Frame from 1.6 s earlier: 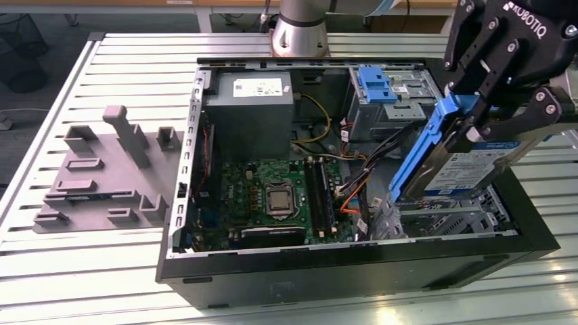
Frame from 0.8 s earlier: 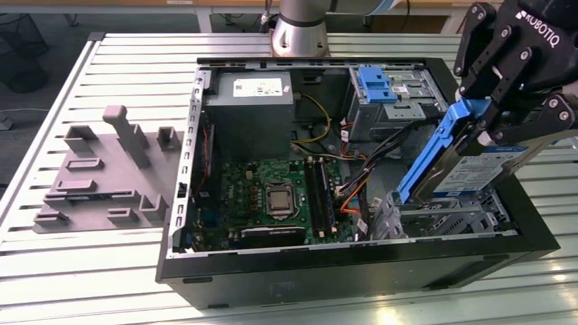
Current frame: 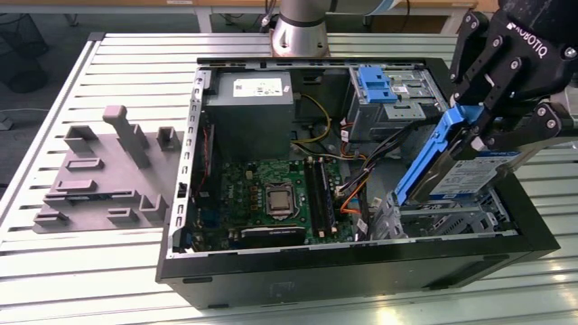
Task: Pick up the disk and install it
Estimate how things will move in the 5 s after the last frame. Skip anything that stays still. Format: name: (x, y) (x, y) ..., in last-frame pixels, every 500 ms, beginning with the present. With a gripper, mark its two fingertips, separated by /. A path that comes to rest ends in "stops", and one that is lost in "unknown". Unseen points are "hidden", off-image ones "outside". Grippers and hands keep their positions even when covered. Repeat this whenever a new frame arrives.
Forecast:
hard disk in blue caddy: (473, 160) (470, 164) (463, 171) (450, 185) (438, 198) (428, 209) stops
black Robotiq gripper: (452, 147)/(458, 158) (450, 151)/(455, 161) (446, 152)/(453, 164) (441, 151)/(451, 166) (436, 151)/(449, 168) (432, 151)/(447, 170) (431, 157)/(441, 171) (430, 163)/(436, 172) (426, 168)/(431, 175) (424, 173)/(428, 180) (423, 175)/(427, 182)

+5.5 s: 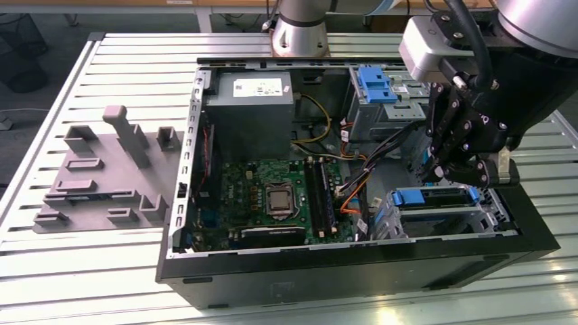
black Robotiq gripper: (423, 175)/(427, 182) (424, 175)/(428, 182) (426, 174)/(431, 181) (439, 173)/(443, 180) (450, 171)/(454, 178) (458, 168)/(463, 176) (458, 167)/(462, 174) (455, 165)/(459, 172) (453, 163)/(457, 171) stops

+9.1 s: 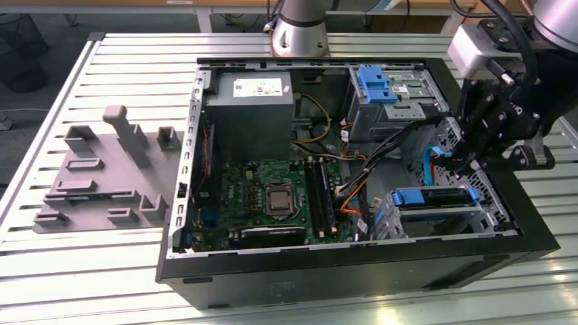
black Robotiq gripper: (448, 159)/(454, 173) (447, 160)/(453, 172) (446, 161)/(451, 170) (445, 161)/(449, 168) (445, 162)/(449, 168) (445, 162)/(449, 168) (445, 162)/(449, 168) (445, 162)/(449, 168) (445, 164)/(449, 171) (445, 167)/(449, 174) (446, 171)/(450, 178)

